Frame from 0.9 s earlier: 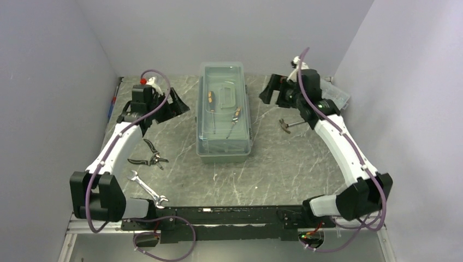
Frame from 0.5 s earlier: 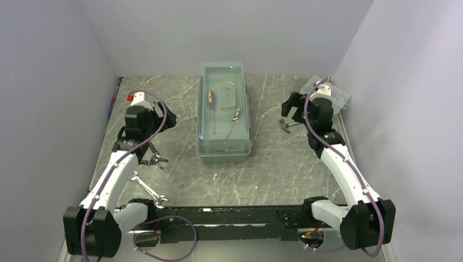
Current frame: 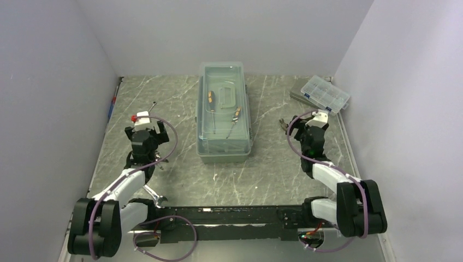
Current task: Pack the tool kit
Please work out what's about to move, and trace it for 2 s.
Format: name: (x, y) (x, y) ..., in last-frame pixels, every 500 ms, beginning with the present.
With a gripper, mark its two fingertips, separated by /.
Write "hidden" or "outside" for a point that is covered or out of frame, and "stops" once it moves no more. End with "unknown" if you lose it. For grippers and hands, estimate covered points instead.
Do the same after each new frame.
robot's right gripper: (291, 121)/(311, 126) (299, 118)/(318, 123) (299, 128)/(318, 131) stops

